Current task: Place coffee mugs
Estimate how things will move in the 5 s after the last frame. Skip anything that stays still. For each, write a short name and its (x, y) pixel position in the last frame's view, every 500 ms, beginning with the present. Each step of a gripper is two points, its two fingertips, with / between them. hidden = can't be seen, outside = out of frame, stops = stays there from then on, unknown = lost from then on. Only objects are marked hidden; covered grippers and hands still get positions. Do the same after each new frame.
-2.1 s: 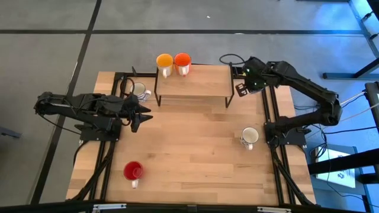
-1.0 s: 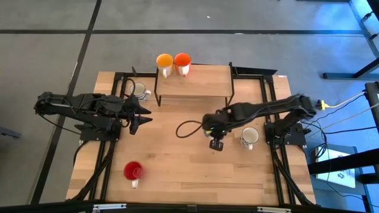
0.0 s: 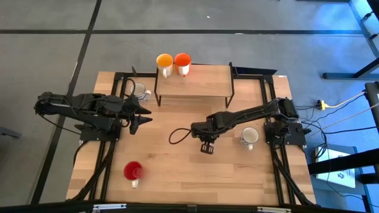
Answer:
blue and white mug: hidden hidden hidden hidden (208, 131) (208, 131) (208, 131) (207, 129) (206, 126) (205, 124) (204, 102)
robot's right gripper: (206, 139)/(206, 138) (206, 138)/(206, 137) (205, 141)/(206, 138) (203, 139)/(208, 132) (207, 145)/(218, 141) (205, 145)/(214, 143) (204, 142)/(213, 141) (202, 144)/(210, 142) (206, 143)/(207, 142) (205, 136)/(206, 136) (203, 107)/(204, 106)

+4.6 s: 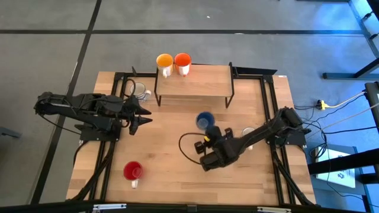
blue and white mug: (205, 123) (204, 96) (203, 70) (202, 67) (200, 65) stops
robot's right gripper: (206, 131)/(207, 131) (204, 100)/(205, 100) (206, 80)/(207, 80) (204, 72)/(205, 72) (202, 74)/(203, 74) (200, 75)/(201, 75) (200, 75)/(201, 75) (199, 75)/(202, 75) (196, 74)/(203, 72) (197, 68)/(205, 64) (194, 109)/(200, 102)

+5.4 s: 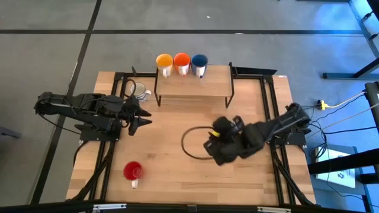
white mug with blue pattern: hidden hidden (249, 138) (249, 138) (244, 137) (238, 136) (220, 135) (202, 134) (198, 134) stops
robot's right gripper: (210, 132)/(217, 126) (238, 142)/(246, 140) (244, 148)/(252, 147) (244, 147)/(252, 147) (245, 146)/(249, 146) (237, 145)/(239, 145) (215, 138)/(217, 138) (202, 140)/(204, 140) (202, 143)/(204, 142) (198, 143)/(203, 141) (204, 142)/(209, 135)

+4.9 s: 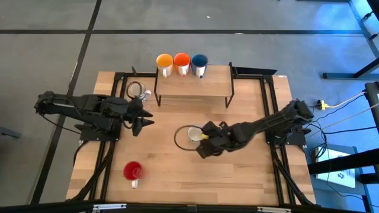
white mug with blue pattern: (196, 135) (196, 135) (196, 135) (196, 135) (196, 135) (194, 134) (187, 132) (175, 119) (165, 96) (162, 84) (162, 85)
robot's left gripper: (153, 116)/(154, 122) (172, 125)/(174, 130) (184, 126)/(189, 130) (186, 133)/(192, 136) (187, 133)/(193, 137) (189, 134)/(192, 136) (188, 133)/(189, 134) (170, 110)/(170, 111) (156, 89)/(157, 89) (156, 76)/(157, 77) (157, 78)/(157, 78)
robot's right gripper: (201, 141)/(207, 135) (224, 148)/(229, 141) (231, 150)/(236, 142) (231, 150)/(236, 142) (231, 150)/(236, 142) (231, 150)/(236, 142) (231, 150)/(236, 142) (229, 143)/(234, 136) (226, 134)/(231, 128) stops

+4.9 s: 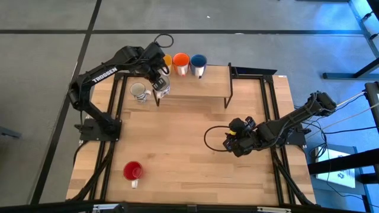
robot's left gripper: (157, 78)/(158, 79) (157, 76)/(158, 77) (157, 75)/(158, 77) (156, 73)/(159, 76) (150, 63)/(152, 67) (141, 103)/(143, 106) (139, 132)/(141, 136) (133, 97)/(137, 99) (131, 87)/(135, 88) (131, 89)/(134, 90) (128, 92)/(132, 93)

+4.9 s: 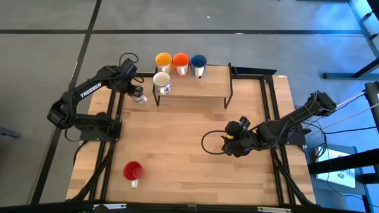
white patterned mug: (138, 94) (137, 95) (135, 99) (138, 107) (152, 123) (168, 138) (176, 142) (178, 144) stops
robot's left gripper: (128, 92)/(132, 93) (128, 96)/(132, 97) (130, 97)/(130, 97) (125, 102)/(126, 102) (146, 115)/(146, 116) (164, 129)/(164, 130) (171, 133)/(171, 133) (174, 136)/(174, 137) (174, 137)/(175, 137) (174, 136)/(176, 139) (174, 131)/(176, 135)
robot's right gripper: (221, 136)/(226, 129) (220, 137)/(225, 130) (220, 137)/(225, 130) (220, 139)/(225, 132) (220, 139)/(225, 131) (220, 138)/(225, 131) (221, 137)/(225, 130) (221, 137)/(226, 130) (221, 137)/(226, 130) (220, 139)/(225, 131) (216, 147)/(221, 137)

